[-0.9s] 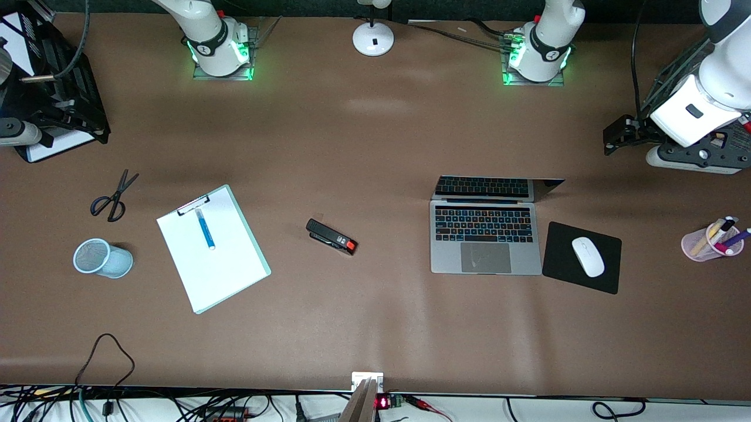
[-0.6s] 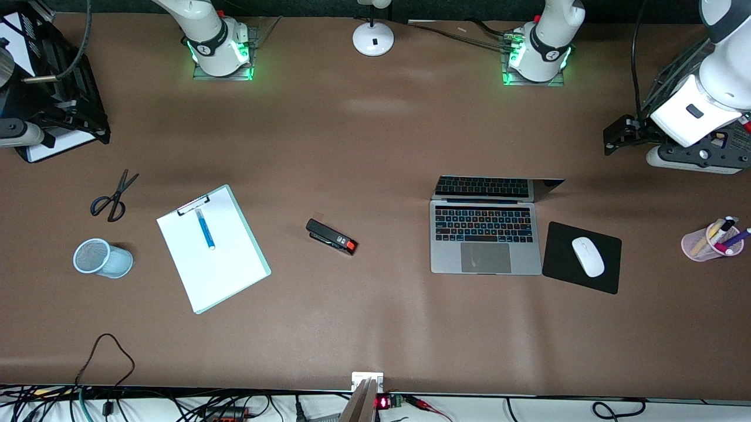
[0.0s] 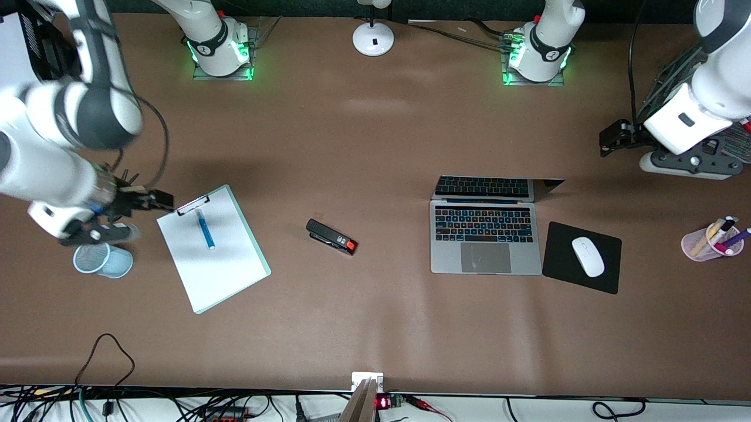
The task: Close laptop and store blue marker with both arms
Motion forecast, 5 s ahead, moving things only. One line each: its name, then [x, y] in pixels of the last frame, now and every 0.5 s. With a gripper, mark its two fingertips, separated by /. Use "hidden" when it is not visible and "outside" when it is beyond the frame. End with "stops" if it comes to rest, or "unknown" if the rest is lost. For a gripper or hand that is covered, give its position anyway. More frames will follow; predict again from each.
blue marker: [205, 229] [205, 229] [205, 229] [205, 229] [205, 229] [184, 236] [158, 245] [126, 252] [80, 254] [63, 252] [82, 257]
robot's left gripper: [602, 153]/[648, 158] [604, 160]/[626, 163] [600, 155]/[600, 155] [543, 142]/[543, 143] [499, 153]/[499, 153] [479, 164]/[479, 164] [491, 188]/[491, 188] [490, 213]/[490, 213] [484, 239]/[484, 239] [478, 250]/[479, 250] [475, 251]/[475, 251]
robot's right gripper: [131, 214]/[170, 209] [168, 237]/[201, 224] [191, 245]/[210, 235] [201, 246]/[214, 239] [202, 246]/[213, 240] [206, 244]/[211, 241] [181, 251]/[186, 248] [126, 253]/[131, 249] [85, 257]/[89, 251] [76, 257]/[80, 251] [86, 261]/[90, 254]

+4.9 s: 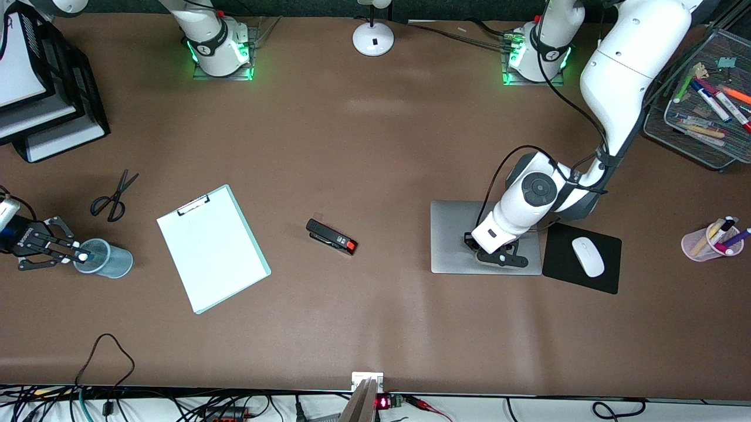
blue marker: [75, 256] [101, 260] stops
robot's left gripper: [475, 251]/[475, 251] [479, 255]/[479, 255] [515, 235]/[516, 235] [550, 207]/[574, 211] [580, 177]/[629, 183] [626, 173]/[675, 180] [636, 160]/[684, 165] stops
robot's right gripper: [87, 261]/[91, 255] [75, 266]/[87, 247] [68, 269]/[89, 235] [84, 259]/[107, 228] [97, 237]/[128, 211] [104, 197]/[146, 183] [102, 169]/[146, 168] [86, 171]/[130, 172] [81, 153]/[125, 156] [75, 135]/[119, 138] [75, 136]/[119, 139]

